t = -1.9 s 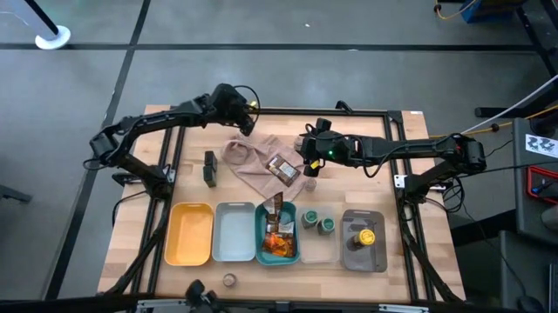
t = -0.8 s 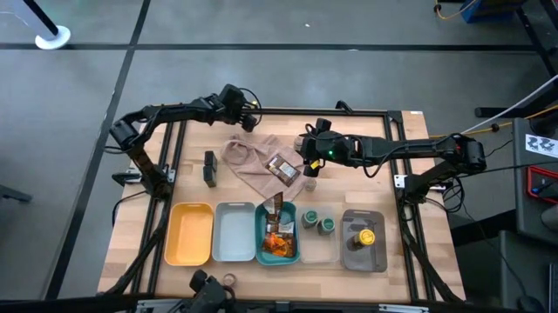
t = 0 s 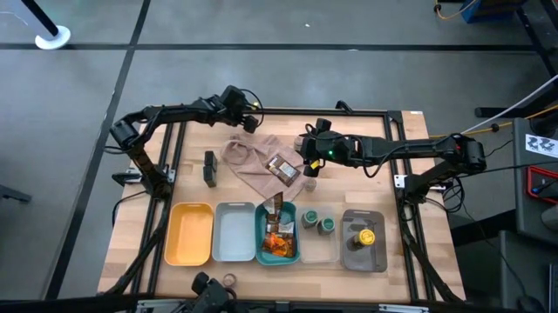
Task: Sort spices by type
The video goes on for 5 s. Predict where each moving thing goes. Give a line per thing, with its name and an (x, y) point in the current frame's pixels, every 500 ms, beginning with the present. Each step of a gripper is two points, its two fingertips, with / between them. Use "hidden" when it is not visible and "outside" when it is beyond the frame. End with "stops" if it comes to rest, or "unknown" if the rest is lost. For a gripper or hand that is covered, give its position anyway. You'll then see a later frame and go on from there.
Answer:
robot's left gripper: (244, 118)/(254, 123) (243, 120)/(253, 125) (244, 124)/(254, 129) (247, 125)/(254, 128) (254, 124)/(259, 127) (248, 170)/(250, 177) (244, 204)/(245, 213) (240, 209)/(243, 218) (243, 211)/(246, 222) (242, 212)/(245, 225) (244, 207)/(246, 221)
robot's right gripper: (297, 149)/(300, 136) (295, 153)/(298, 140) (295, 153)/(298, 140) (296, 154)/(299, 140) (298, 155)/(301, 141) (303, 156)/(307, 144) (305, 166)/(308, 153) (306, 167)/(310, 154) (307, 167)/(311, 155) stops

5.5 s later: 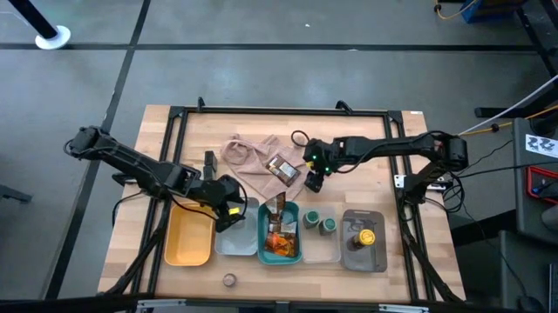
small clear spice jar: hidden hidden hidden hidden hidden (269, 191) (252, 205) (245, 211) stops
robot's left gripper: (244, 203)/(245, 217) (244, 203)/(246, 217) (244, 204)/(246, 217) (245, 204)/(246, 217) (246, 197)/(248, 211) (246, 195)/(247, 210) (235, 185)/(234, 201) stops
robot's right gripper: (308, 180)/(314, 171) (309, 185)/(315, 175) (308, 188)/(314, 178) (307, 188)/(312, 180) (295, 183)/(299, 174) (264, 197)/(266, 186) (249, 216)/(249, 205) (244, 217)/(245, 207) (248, 209)/(250, 199) stops

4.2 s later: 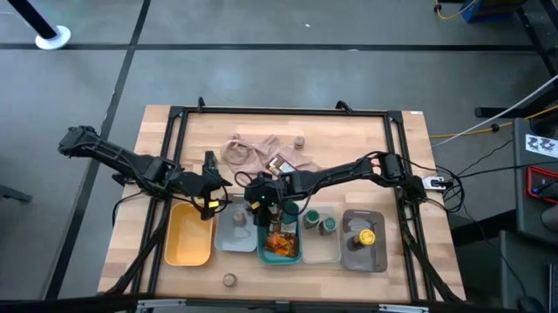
robot's left gripper: (232, 186)/(233, 201) (232, 186)/(233, 201) (232, 186)/(233, 201) (235, 209)/(232, 224) (235, 259)/(227, 276) (236, 271)/(229, 289) (234, 273)/(229, 291) (236, 272)/(231, 289) (235, 274)/(231, 288) (235, 277)/(231, 287) (241, 266)/(238, 278)
robot's right gripper: (248, 209)/(250, 199) (247, 211)/(249, 198) (247, 210)/(249, 197) (257, 202)/(258, 188) (277, 199)/(278, 186) (283, 211)/(283, 196) (293, 210)/(292, 196) stops

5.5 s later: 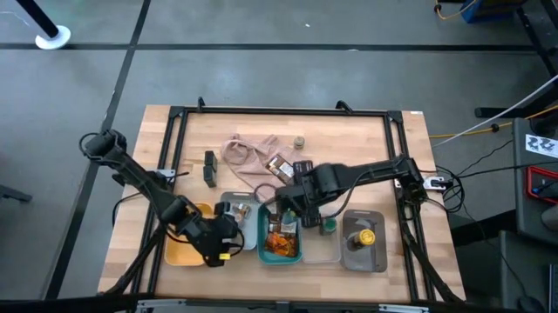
robot's left gripper: (241, 233)/(240, 244) (244, 222)/(245, 233) (247, 226)/(248, 236) (252, 227)/(253, 236) (251, 226)/(253, 235) (252, 223)/(254, 233) (253, 222)/(257, 236) (254, 223)/(258, 236) (244, 202)/(248, 217) (239, 198)/(242, 213) (239, 199)/(242, 213)
robot's right gripper: (301, 201)/(299, 186) (303, 172)/(303, 158) (301, 150)/(303, 137) (299, 137)/(300, 124) (302, 125)/(304, 112) (304, 121)/(306, 109) (304, 123)/(304, 111) (301, 124)/(303, 114) (301, 141)/(302, 131) (298, 144)/(299, 134) (298, 148)/(300, 138)

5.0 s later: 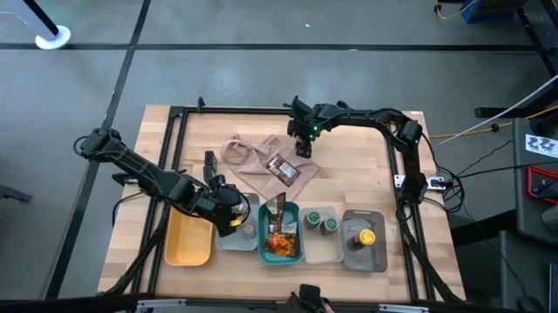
robot's left gripper: (239, 199)/(242, 213) (239, 198)/(242, 213) (225, 182)/(229, 197) (213, 167)/(218, 182) (212, 166)/(217, 179) (212, 166)/(217, 180) (212, 166)/(217, 180) (212, 166)/(217, 180) (212, 166)/(217, 180) (212, 166)/(218, 180) (201, 168)/(212, 174)
robot's right gripper: (298, 148)/(300, 138) (296, 147)/(298, 139) (277, 151)/(277, 142) (260, 190)/(258, 179) (251, 214)/(247, 203) (251, 209)/(248, 199) (252, 206)/(249, 195) (252, 206)/(250, 195) (252, 207)/(249, 194) (250, 206)/(246, 191) (255, 181)/(253, 166)

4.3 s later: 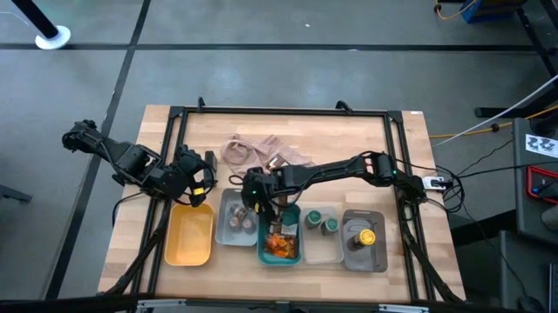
robot's left gripper: (212, 166)/(217, 180) (210, 168)/(218, 178) (193, 172)/(206, 175) (199, 173)/(213, 175) (202, 176)/(216, 178) (205, 175)/(215, 175) (214, 173)/(219, 175) (209, 192)/(213, 194) (197, 221)/(202, 224) (201, 220)/(207, 222) (203, 223)/(211, 227)
robot's right gripper: (253, 207)/(249, 193) (251, 193)/(248, 178) (261, 166)/(261, 152) (268, 139)/(270, 123) (279, 130)/(281, 115) (277, 126)/(279, 111) (281, 124)/(283, 110) (280, 138)/(282, 125) (279, 144)/(281, 132) (274, 146)/(276, 134) (275, 146)/(276, 134)

